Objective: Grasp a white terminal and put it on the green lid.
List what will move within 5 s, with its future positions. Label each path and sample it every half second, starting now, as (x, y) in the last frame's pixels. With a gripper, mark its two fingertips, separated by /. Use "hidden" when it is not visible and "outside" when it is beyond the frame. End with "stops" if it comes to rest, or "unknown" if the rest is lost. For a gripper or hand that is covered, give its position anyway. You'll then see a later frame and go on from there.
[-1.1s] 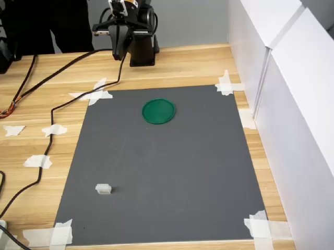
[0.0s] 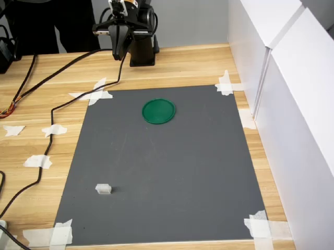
gripper: (119, 61)/(119, 61) (118, 59)/(118, 59) (112, 63)/(112, 63) (110, 75)/(98, 76) (112, 126)/(70, 132) (118, 166)/(80, 173) (133, 171)/(96, 179) (135, 174)/(99, 181) (135, 174)/(99, 181) (129, 173)/(93, 180) (113, 174)/(77, 179)

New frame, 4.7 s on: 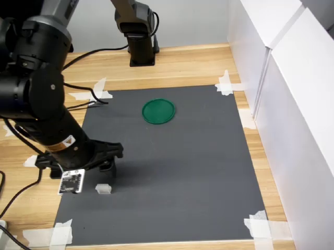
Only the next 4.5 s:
white terminal: (103, 189) (103, 189) (103, 189) (101, 186) (112, 152) (142, 101) (155, 96) (155, 107) stops
gripper: (116, 173)/(80, 178) (116, 177)/(80, 183) (120, 182)/(86, 188) (111, 186)/(96, 189) (110, 154)/(94, 157) (160, 85)/(146, 90) (160, 97)/(149, 101) (161, 103)/(150, 108) (165, 98)/(143, 106) (113, 49)/(103, 49)

